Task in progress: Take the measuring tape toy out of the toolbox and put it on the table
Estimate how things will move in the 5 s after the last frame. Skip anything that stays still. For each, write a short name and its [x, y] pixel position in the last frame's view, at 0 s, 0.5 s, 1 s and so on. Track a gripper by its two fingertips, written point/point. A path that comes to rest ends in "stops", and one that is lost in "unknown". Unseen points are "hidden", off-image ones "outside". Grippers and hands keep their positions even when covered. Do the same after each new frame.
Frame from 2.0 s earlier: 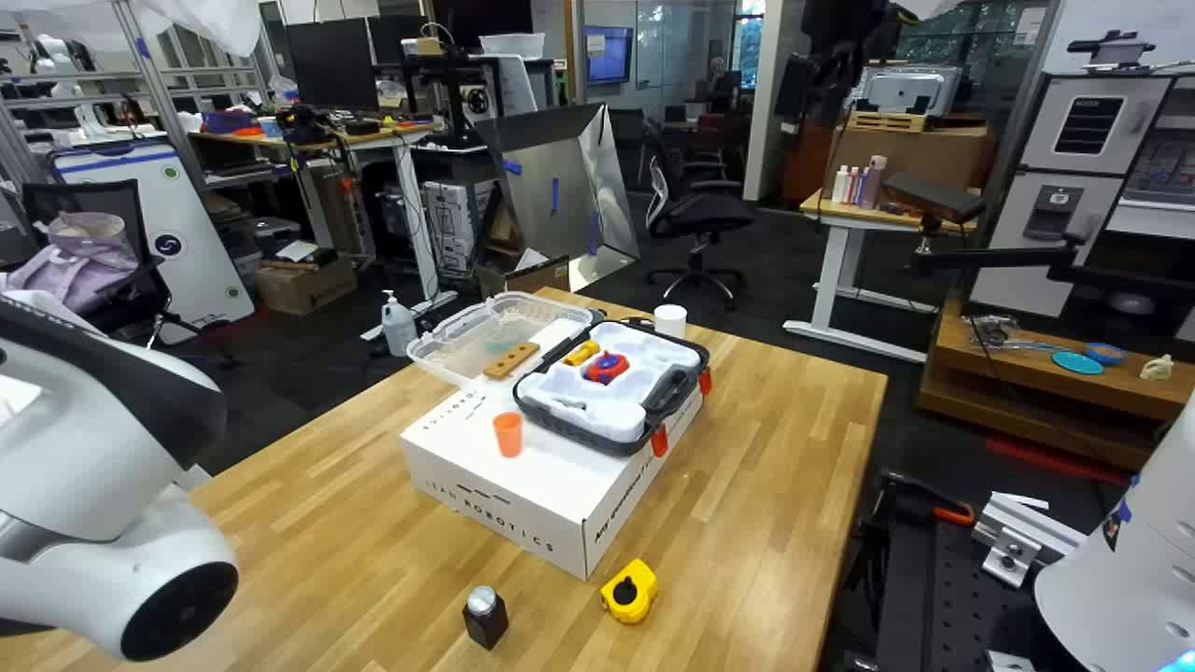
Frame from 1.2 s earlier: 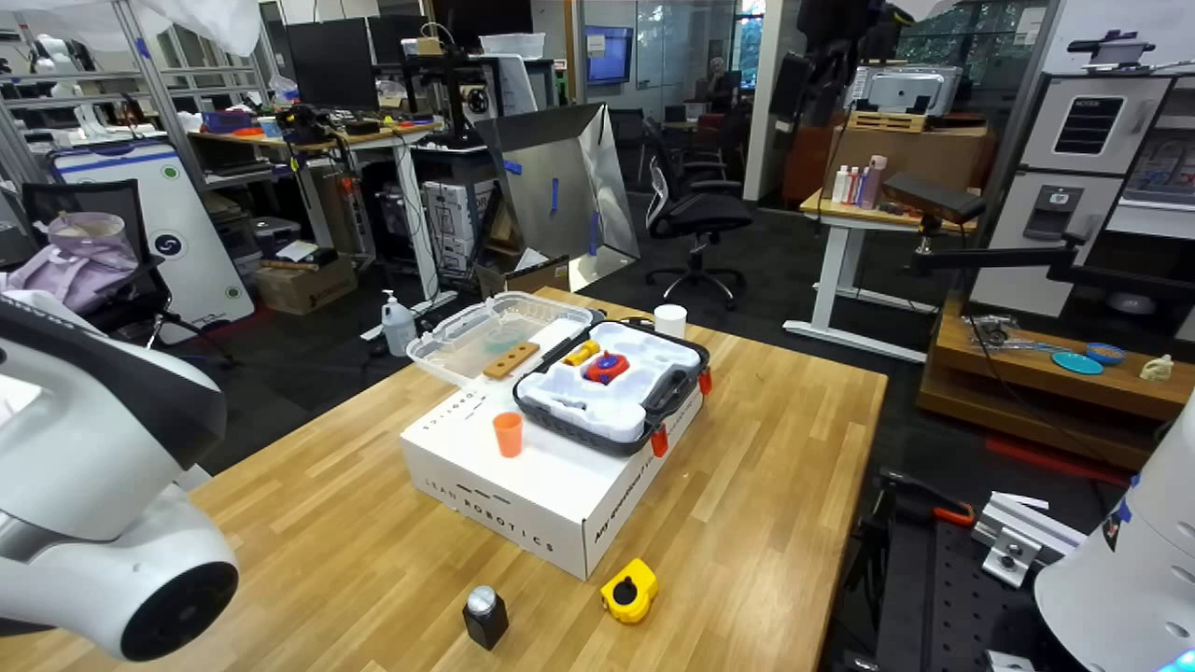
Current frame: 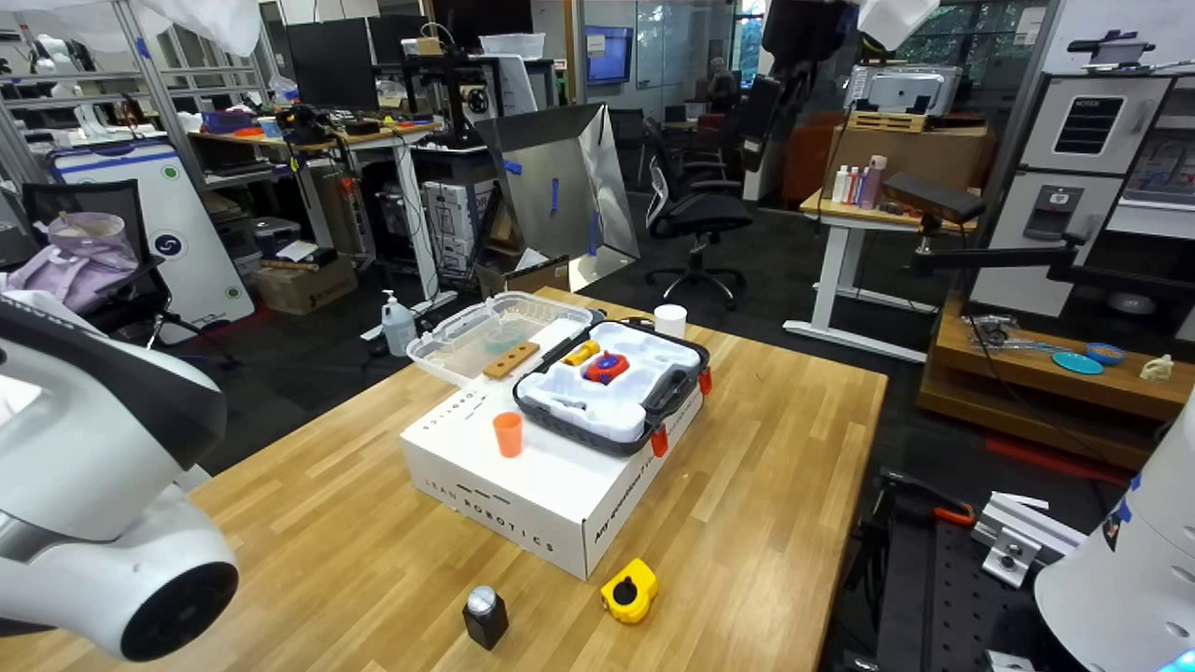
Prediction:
gripper: [778, 142]/[751, 167] [725, 160]/[715, 191] [716, 172]/[708, 205] [712, 178]/[703, 211] [675, 222]/[659, 256] [663, 236]/[645, 270] [664, 239]/[647, 273] [665, 269]/[644, 302] [644, 294]/[619, 325] [643, 294]/[618, 324] [637, 301]/[611, 331]

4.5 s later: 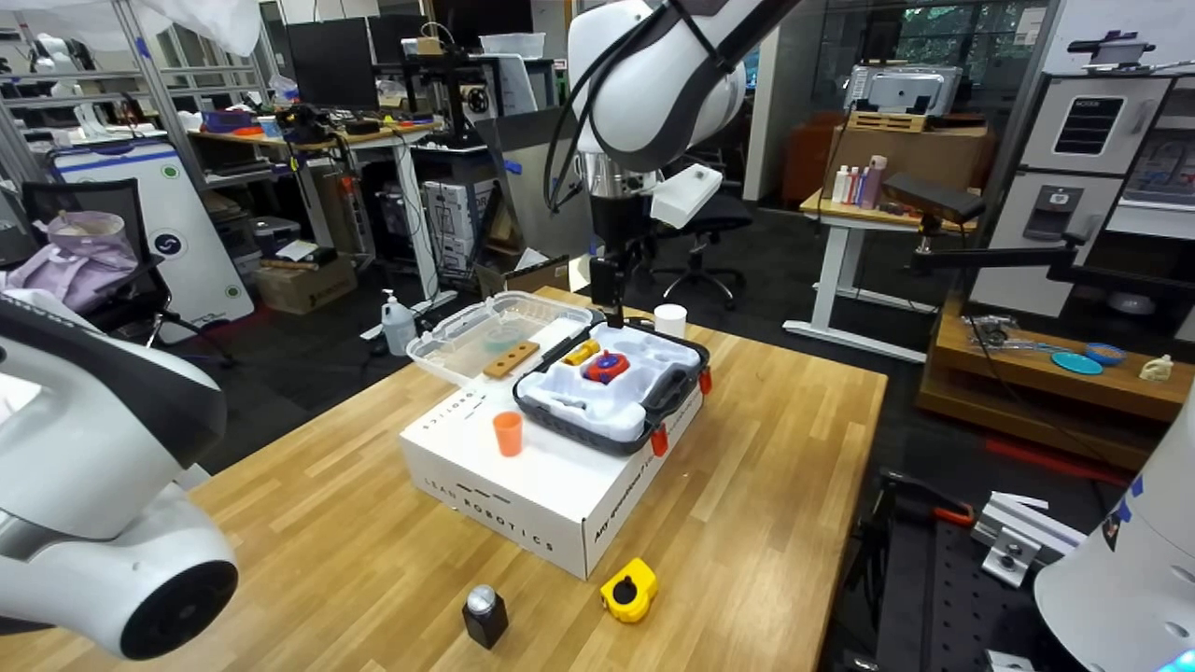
gripper: [643, 294]/[618, 324] [637, 303]/[611, 332] [624, 323]/[597, 352] [622, 332]/[596, 361] [620, 341]/[594, 371] [618, 345]/[592, 375] [614, 340]/[588, 369] [618, 342]/[591, 371] [616, 340]/[590, 369] [615, 344]/[589, 374] [611, 355]/[595, 374]

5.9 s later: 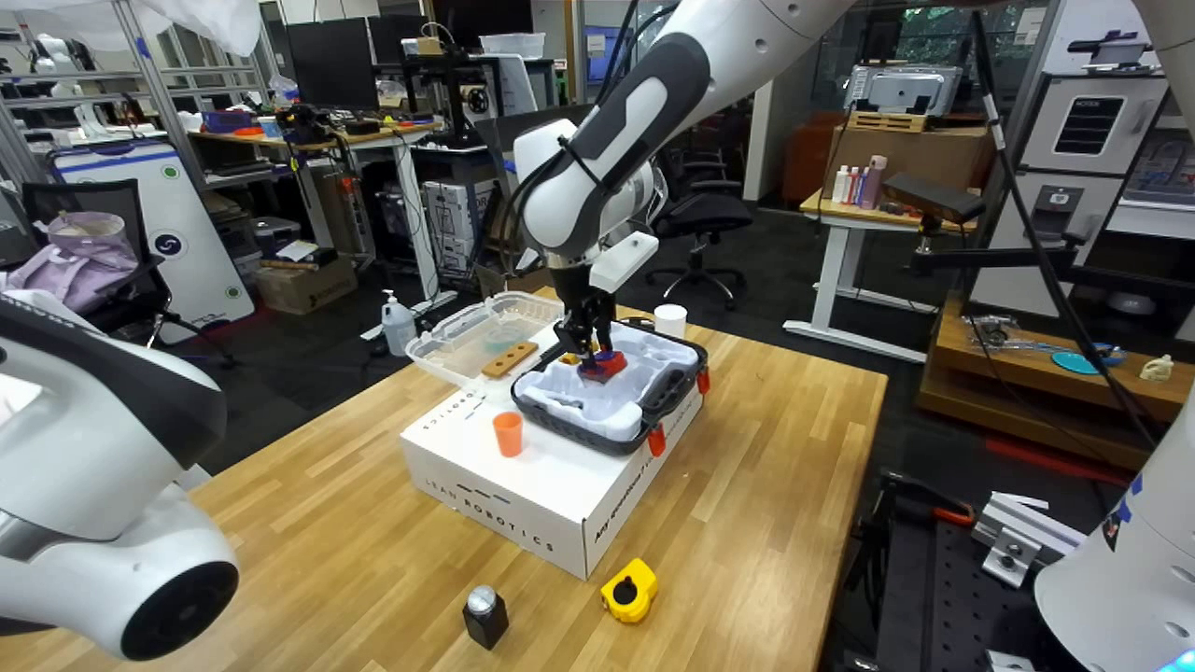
red and blue measuring tape toy: [603, 366] [623, 352] [649, 344] [709, 373] [738, 401] [718, 432] [703, 447] [711, 461] [713, 478] [711, 484] [710, 491]
gripper: [606, 349]/[592, 365] [604, 322]/[589, 337] [655, 331]/[640, 347] [718, 357]/[703, 374] [742, 382]/[730, 402] [722, 422]/[712, 444] [701, 428]/[692, 451] [711, 442]/[702, 465] [711, 463]/[704, 486] stops

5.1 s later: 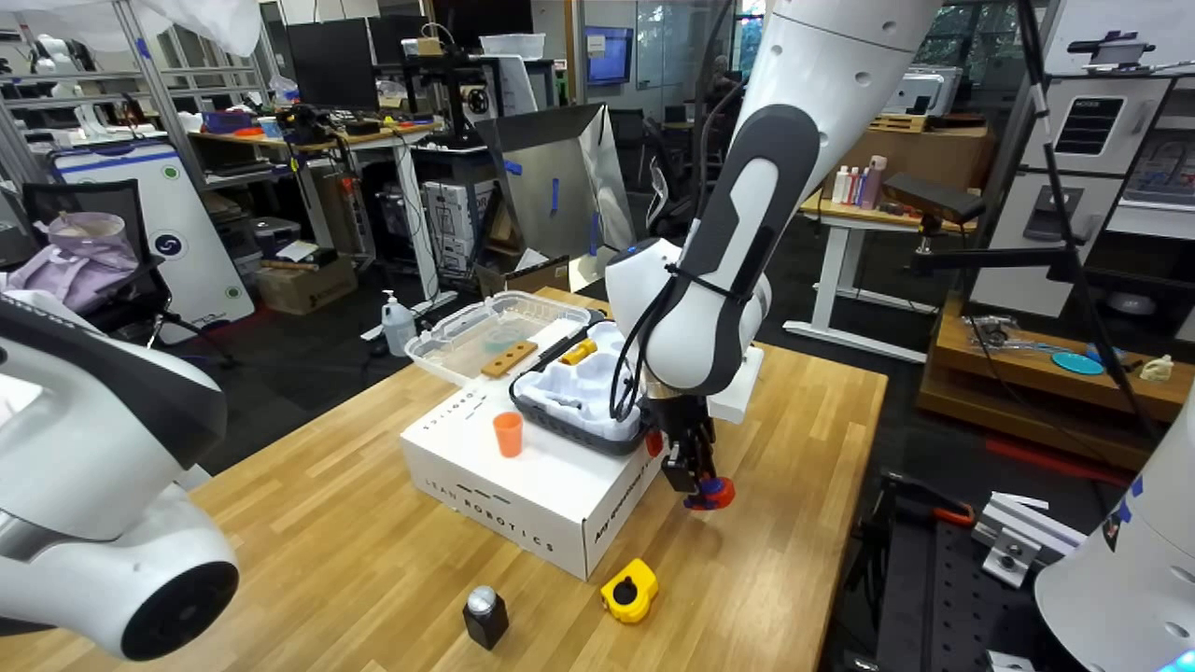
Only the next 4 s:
red and blue measuring tape toy: [710, 493] [711, 513] [713, 514] [721, 528] stops
gripper: [707, 475]/[699, 499] [710, 496]/[701, 520] [710, 493]/[701, 517] [712, 479]/[695, 520] [710, 455]/[693, 497] [749, 415]/[736, 457] [789, 380]/[781, 424] [791, 364]/[784, 409] [791, 364]/[785, 409]

